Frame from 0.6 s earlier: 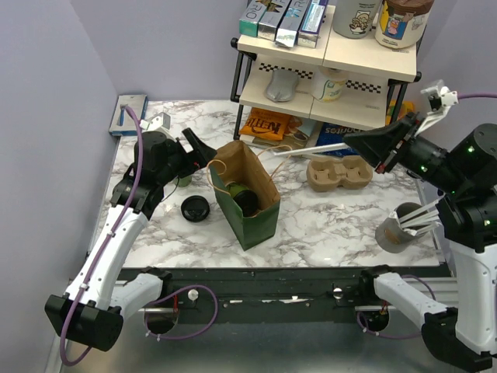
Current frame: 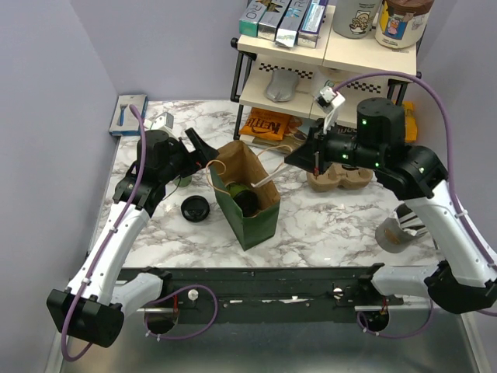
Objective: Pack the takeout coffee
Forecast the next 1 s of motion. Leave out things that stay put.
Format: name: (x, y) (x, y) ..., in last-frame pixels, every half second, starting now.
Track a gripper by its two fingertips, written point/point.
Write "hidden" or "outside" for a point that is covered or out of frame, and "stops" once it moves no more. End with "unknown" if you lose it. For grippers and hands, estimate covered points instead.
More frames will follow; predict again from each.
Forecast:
robot's left gripper: (195, 161)/(216, 151) (195, 161)/(217, 152) (184, 160)/(207, 149)
robot's right gripper: (285, 159)/(285, 159) (267, 176)/(286, 160) (324, 153)/(350, 153)

